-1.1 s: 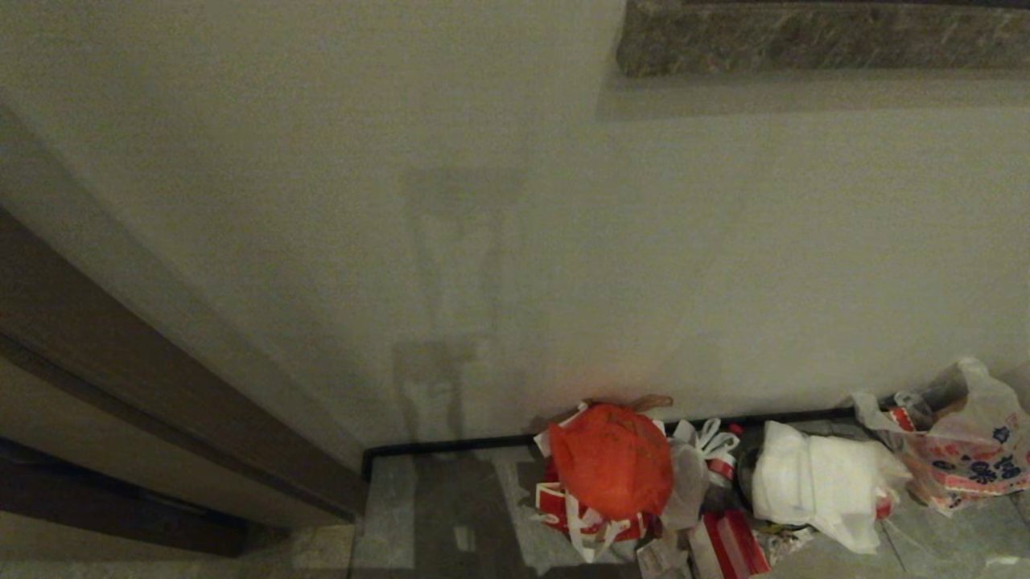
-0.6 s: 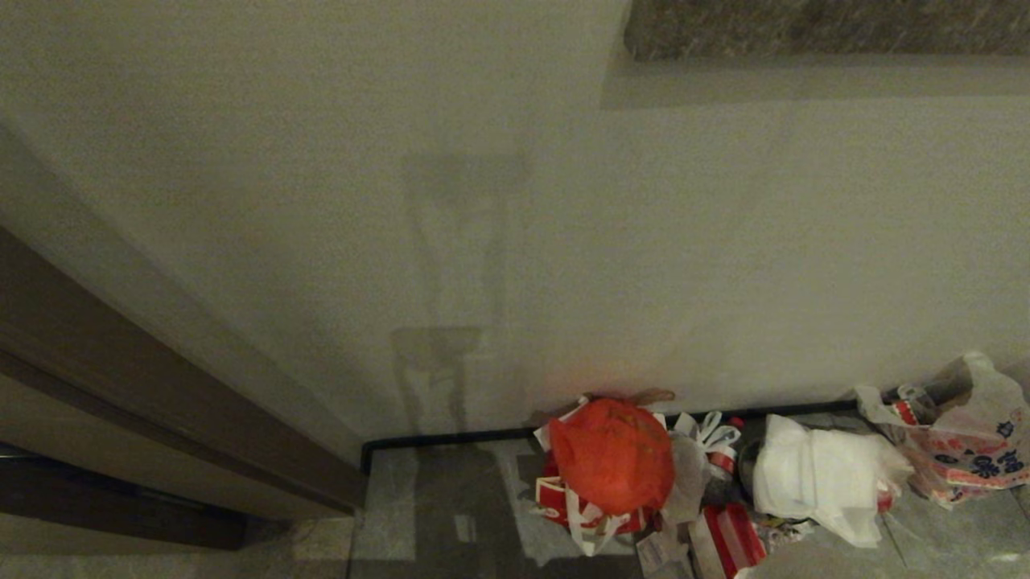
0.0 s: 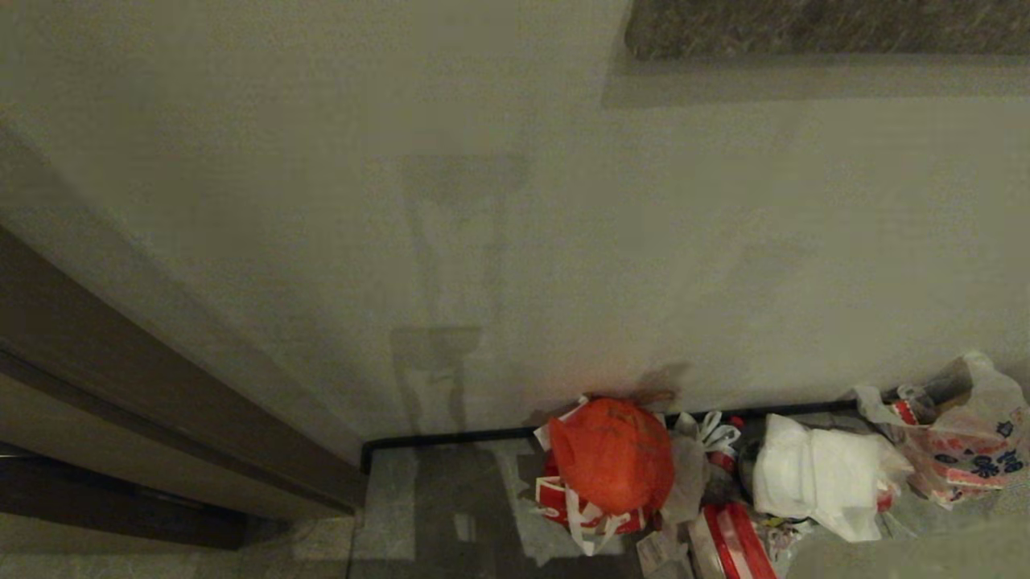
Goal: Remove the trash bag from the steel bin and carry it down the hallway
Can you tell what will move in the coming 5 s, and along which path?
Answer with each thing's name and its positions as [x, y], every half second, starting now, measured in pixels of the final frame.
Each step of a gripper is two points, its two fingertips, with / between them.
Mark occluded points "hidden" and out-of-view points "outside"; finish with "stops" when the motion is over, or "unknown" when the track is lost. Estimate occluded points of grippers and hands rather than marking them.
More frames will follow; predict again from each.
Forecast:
translucent white trash bag with green print: [943, 548] [856, 485] [763, 481] [763, 480] [763, 480] [762, 481] [761, 488] [760, 495] [761, 507] [763, 530] [766, 552]
robot's right gripper: outside [934, 429]/[936, 428] [822, 433]/[867, 417] [945, 443]/[950, 442] outside outside stops

